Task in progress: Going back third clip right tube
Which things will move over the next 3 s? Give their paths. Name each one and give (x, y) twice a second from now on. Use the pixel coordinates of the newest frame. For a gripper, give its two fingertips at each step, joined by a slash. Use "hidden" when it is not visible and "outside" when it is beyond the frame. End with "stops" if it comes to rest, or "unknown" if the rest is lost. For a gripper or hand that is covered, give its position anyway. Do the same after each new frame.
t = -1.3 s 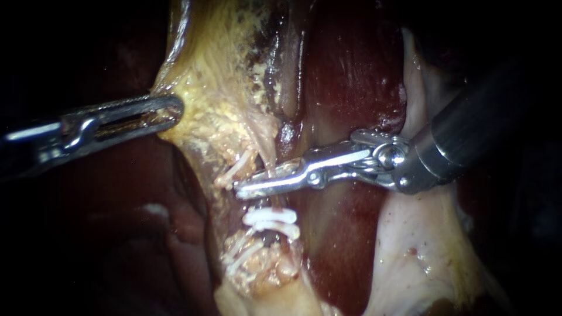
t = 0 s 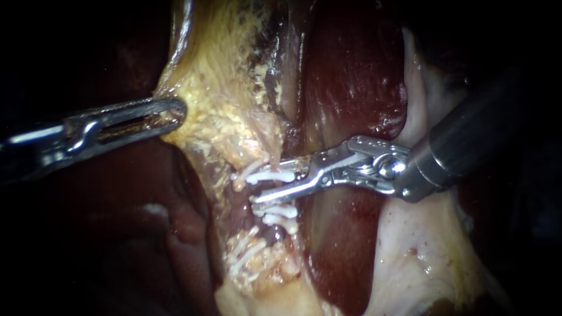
white surgical clip: (270, 177) (271, 178) (267, 180) (266, 180) (268, 179) (284, 180) (294, 181)
yellowish gallbladder: (226, 85) (226, 85) (226, 85) (226, 85) (227, 87) (252, 86) (266, 86)
left gripper: (186, 110)/(182, 105) (186, 111)/(182, 106) (186, 111)/(182, 107) (186, 111)/(182, 107) (189, 113)/(184, 109) (232, 112)/(227, 106) (257, 111)/(253, 104)
right gripper: (252, 201)/(256, 170) (275, 206)/(275, 170) (299, 207)/(296, 168) (307, 210)/(304, 169) (347, 200)/(339, 143) (353, 201)/(346, 141) (357, 201)/(350, 140)

